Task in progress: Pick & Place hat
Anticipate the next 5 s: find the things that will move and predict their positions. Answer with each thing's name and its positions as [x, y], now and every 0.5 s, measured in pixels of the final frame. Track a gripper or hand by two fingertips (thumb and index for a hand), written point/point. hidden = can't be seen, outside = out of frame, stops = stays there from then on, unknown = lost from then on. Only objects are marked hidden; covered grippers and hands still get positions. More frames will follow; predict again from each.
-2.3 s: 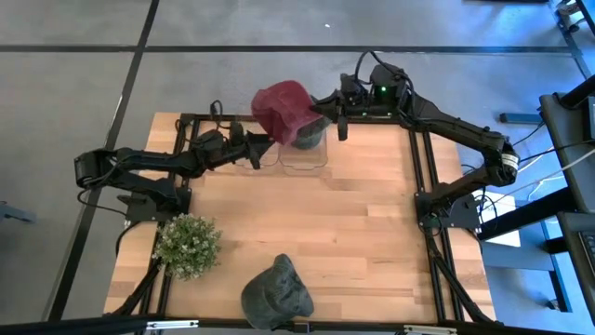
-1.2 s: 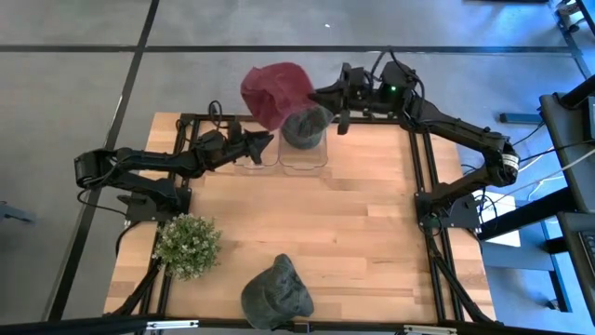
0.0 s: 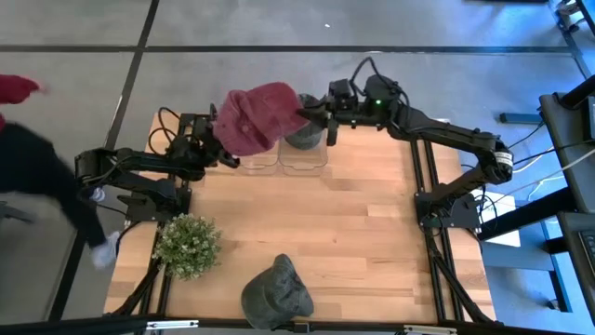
maroon baseball cap: [258, 117] [260, 129] [255, 149] [255, 159] [250, 161] [253, 160] [281, 152] [294, 130] [289, 130] [282, 121] [279, 122]
robot's left gripper: [251, 115]/[251, 124] [251, 125]/[249, 129] [256, 129]/[256, 129] [256, 134]/[256, 134] [256, 133]/[256, 134] [256, 133]/[256, 133] [268, 134]/[268, 134] [249, 135]/[249, 135] [286, 149]/[286, 149] [300, 154]/[300, 154] [292, 135]/[292, 135]
robot's right gripper: [297, 110]/[297, 109] [304, 109]/[305, 104] [312, 121]/[315, 104] [296, 152]/[292, 133] [273, 157]/[270, 144] [269, 145]/[269, 144] [290, 136]/[290, 136] [310, 108]/[310, 108] [300, 105]/[300, 105] [295, 100]/[295, 100] [291, 109]/[291, 109]

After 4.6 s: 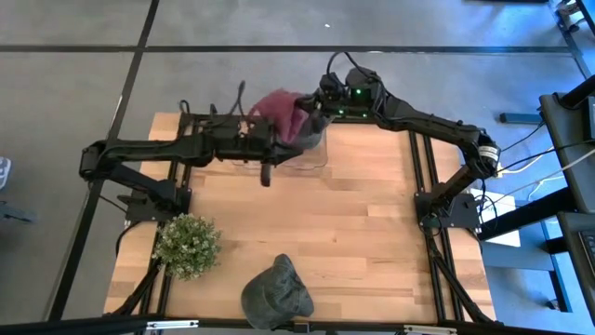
maroon baseball cap: [281, 118] [279, 123] [278, 117] [281, 121] [287, 131] [291, 138] [297, 141] [305, 144] [310, 143] [307, 136] [301, 128]
robot's left gripper: [303, 151]/[303, 151] [289, 132]/[289, 132] [276, 124]/[277, 125] [269, 118]/[275, 127] [269, 117]/[275, 126] [276, 120]/[282, 129] [293, 130]/[297, 140] [298, 127]/[302, 138] [310, 128]/[314, 138] [305, 124]/[307, 127] [295, 120]/[297, 123]
robot's right gripper: [292, 102]/[292, 102] [290, 109]/[290, 109] [290, 107]/[290, 107] [288, 108]/[288, 108] [286, 124]/[286, 124] [288, 138]/[288, 138] [294, 147]/[294, 147] [300, 142]/[300, 142] [299, 144]/[299, 144] [301, 138]/[301, 138] [309, 117]/[308, 116]

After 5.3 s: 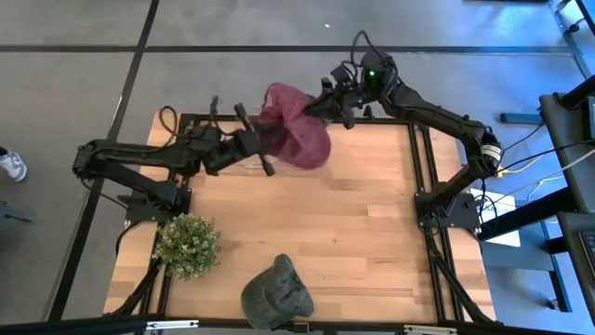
maroon baseball cap: [294, 127] [272, 150] [269, 139] [257, 135] [248, 135] [255, 127] [258, 116] [259, 115] [258, 115] stops
human hand: outside outside outside outside outside [220, 333]/[214, 328] [221, 329]/[225, 313] [227, 312]/[222, 303] [226, 310]/[216, 304] [216, 316]/[206, 312] [210, 315]/[200, 312]
robot's left gripper: [287, 122]/[288, 126] [267, 132]/[268, 135] [265, 119]/[265, 120] [255, 118]/[255, 120] [248, 110]/[248, 113] [262, 101]/[261, 104] [268, 99]/[267, 102] [265, 94]/[264, 99] [254, 93]/[254, 96] [251, 95]/[250, 98] [242, 94]/[242, 97]

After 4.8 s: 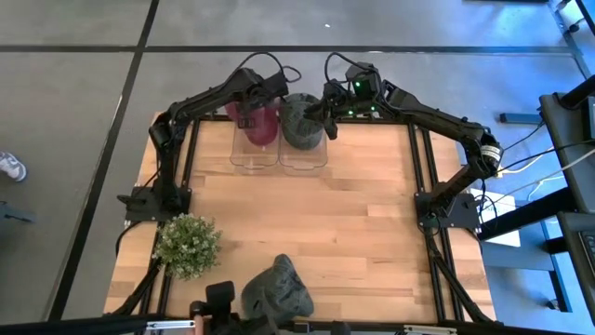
robot's left gripper: [240, 98]/[240, 101] [250, 93]/[251, 98] [251, 90]/[252, 96] [250, 76]/[253, 83] [278, 113]/[278, 120] [291, 161]/[288, 169] [276, 212]/[272, 219] [286, 224]/[281, 231] [299, 231]/[291, 241] [292, 252]/[285, 264] [292, 252]/[286, 262]
robot's right gripper: [304, 116]/[305, 112] [303, 118]/[304, 113] [303, 119]/[304, 114] [303, 119]/[304, 114] [303, 120]/[304, 115] [314, 160]/[315, 155] [331, 203]/[333, 198] [337, 218]/[339, 213] [336, 214]/[337, 209] stops

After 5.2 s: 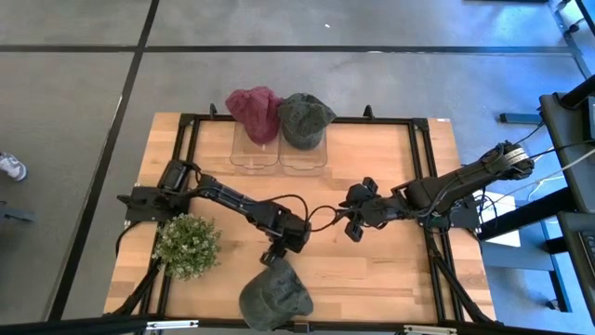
dark gray baseball cap: [275, 296] [275, 296] [275, 296] [289, 277] [300, 257] [303, 248] [303, 248] [303, 248] [304, 246] [304, 243] [310, 200]
robot's left gripper: [289, 247]/[285, 254] [292, 255]/[290, 258] [283, 272]/[283, 272] [287, 266]/[287, 266] [298, 233]/[298, 233] [302, 215]/[302, 216] [294, 197]/[295, 200] [283, 191]/[284, 193] [279, 198]/[280, 201] [279, 198]/[280, 201] [285, 197]/[286, 199]
robot's right gripper: [337, 210]/[339, 206] [339, 211]/[341, 206] [339, 210]/[341, 205] [339, 210]/[342, 205] [339, 210]/[342, 205] [340, 204]/[343, 200] [331, 208]/[334, 202] [316, 223]/[323, 211] [316, 229]/[322, 220] [319, 224]/[320, 222] [317, 202]/[318, 199]

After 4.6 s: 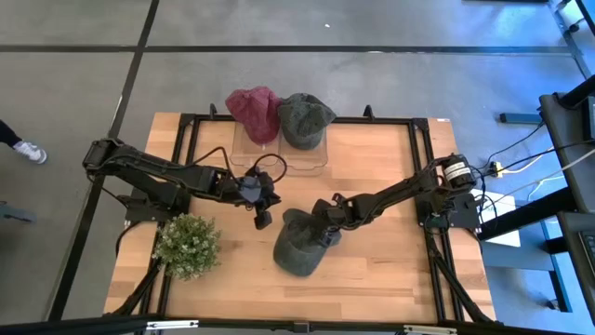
dark gray baseball cap: [304, 243] [312, 190] [306, 146] [305, 122] [305, 122] [305, 125] [304, 129] stops
robot's left gripper: [280, 198]/[281, 201] [288, 195]/[288, 197] [283, 177]/[284, 180] [283, 178]/[283, 180] [281, 180]/[282, 183] [280, 176]/[280, 179] [280, 176]/[280, 179] [280, 176]/[280, 179] [279, 177]/[280, 179] [278, 176]/[279, 178] [277, 172]/[278, 175]
robot's right gripper: [318, 224]/[319, 222] [317, 189]/[318, 187] [319, 130]/[321, 127] [312, 116]/[312, 113] [305, 126]/[305, 123] [307, 138]/[306, 135] [309, 150]/[308, 147] [307, 133]/[306, 130] [303, 119]/[302, 116] [303, 118]/[302, 113] [310, 119]/[310, 109]

